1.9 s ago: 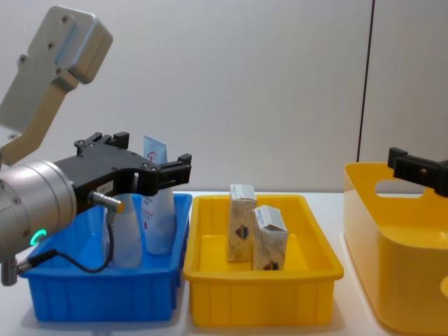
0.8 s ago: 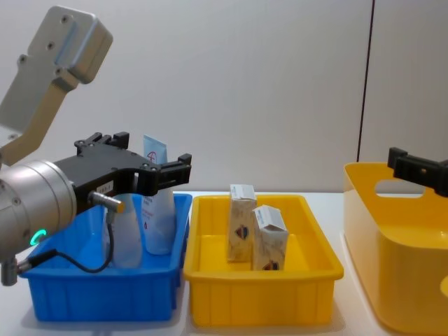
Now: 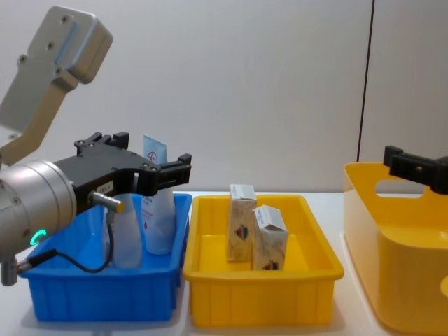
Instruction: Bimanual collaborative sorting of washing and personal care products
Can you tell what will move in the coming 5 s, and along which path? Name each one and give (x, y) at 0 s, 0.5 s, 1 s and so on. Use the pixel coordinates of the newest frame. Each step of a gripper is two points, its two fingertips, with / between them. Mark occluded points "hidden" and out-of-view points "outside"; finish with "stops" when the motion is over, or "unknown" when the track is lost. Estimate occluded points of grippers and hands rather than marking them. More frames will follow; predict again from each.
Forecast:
right gripper: (389, 157)/(447, 150) (365, 138)/(431, 132) (318, 155)/(357, 151) (274, 181)/(302, 175) (247, 204)/(272, 196) (238, 223)/(262, 213) (236, 233)/(259, 223) (234, 237)/(258, 228) (244, 236)/(256, 229) (251, 233)/(258, 228) (251, 230)/(258, 225)

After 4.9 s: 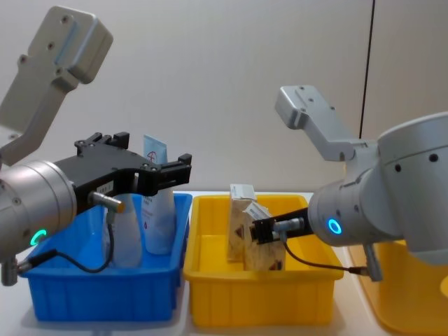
white soap box: (264, 241) (262, 230) (270, 166) (323, 116) (410, 120) (443, 153) (436, 186) (430, 219) (424, 232) (419, 239) (419, 239)
left gripper: (122, 142)/(186, 169) (122, 142)/(186, 169) (122, 142)/(186, 169) (122, 142)/(186, 169) (122, 142)/(186, 169) (122, 142)/(186, 169) (122, 142)/(186, 169) (122, 142)/(186, 169) (118, 147)/(181, 173) (112, 153)/(176, 179) (101, 168)/(164, 189)
right gripper: (251, 233)/(258, 228) (251, 219)/(258, 214) (265, 151)/(273, 146) (320, 97)/(330, 91) (410, 98)/(415, 93) (446, 115)/(447, 111) (442, 123)/(447, 119) (438, 130)/(447, 127) (430, 133)/(447, 129) (422, 134)/(447, 130) (422, 134)/(447, 130)

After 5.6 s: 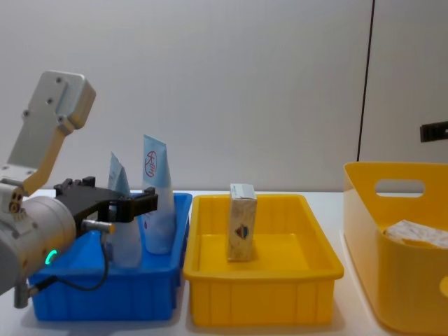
blue and white cleanser tube: (122, 217) (122, 217) (126, 216) (131, 213) (132, 213) (132, 213) (146, 174) (165, 126) (185, 84) (207, 54) (226, 38)
left gripper: (90, 186)/(151, 199) (97, 190)/(158, 201) (109, 193)/(154, 200) (128, 197)/(144, 200) (132, 198)/(142, 200) (132, 198)/(142, 200) (146, 158)/(157, 160) (163, 107)/(175, 110) (183, 63)/(196, 66) (208, 28)/(220, 31) (228, 7)/(241, 9)
right gripper: (422, 134)/(447, 130) (422, 134)/(447, 130) (422, 134)/(447, 130) (422, 134)/(447, 130) (422, 134)/(447, 130) (422, 134)/(447, 130) (416, 129)/(446, 124) (407, 123)/(444, 117) (389, 108)/(431, 100) (353, 80)/(399, 71) (317, 65)/(362, 52)

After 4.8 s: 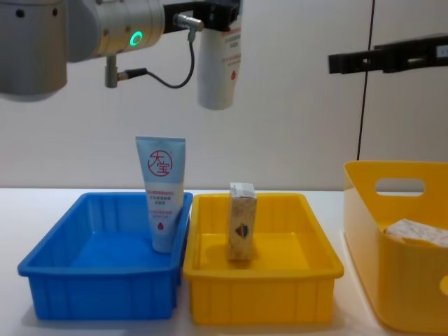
blue and white cleanser tube: (221, 39) (234, 38) (247, 37) (251, 36) (254, 40) (254, 42) (253, 43) (252, 43) (250, 43) (279, 39) (329, 30)
left gripper: (223, 8)/(235, 10) (237, 4)/(250, 6) (251, 0)/(264, 2) (255, 0)/(267, 0) (259, 1)/(271, 2) (260, 3)/(273, 5) (260, 5)/(273, 8) (260, 5)/(273, 8) (254, 4)/(281, 10) (247, 3)/(289, 12) (242, 1)/(295, 13)
right gripper: (330, 64)/(377, 55) (296, 65)/(339, 47) (262, 66)/(302, 39) (243, 79)/(284, 52) (227, 81)/(268, 56) (224, 77)/(255, 58) (224, 71)/(242, 60) (224, 70)/(240, 60) (222, 69)/(238, 60) (252, 64)/(269, 55) (304, 55)/(322, 46)

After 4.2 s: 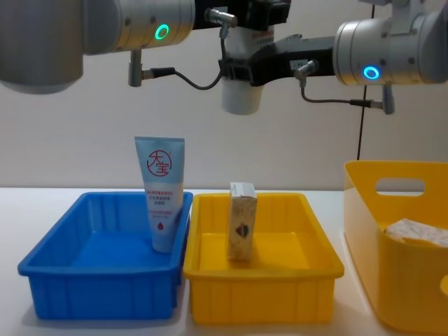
blue and white cleanser tube: (249, 43) (299, 35) (350, 27) (391, 33) (427, 49) (423, 90) (426, 133) (414, 202) (410, 230) stops
left gripper: (251, 3)/(286, 11) (245, 2)/(292, 12) (240, 1)/(297, 14) stops
right gripper: (221, 69)/(237, 60) (273, 60)/(290, 51) (325, 52)/(343, 43) (367, 60)/(386, 52) (402, 80)/(422, 71) (405, 118)/(422, 107) (414, 161)/(430, 148) (418, 186)/(443, 171) (419, 201)/(447, 186) stops

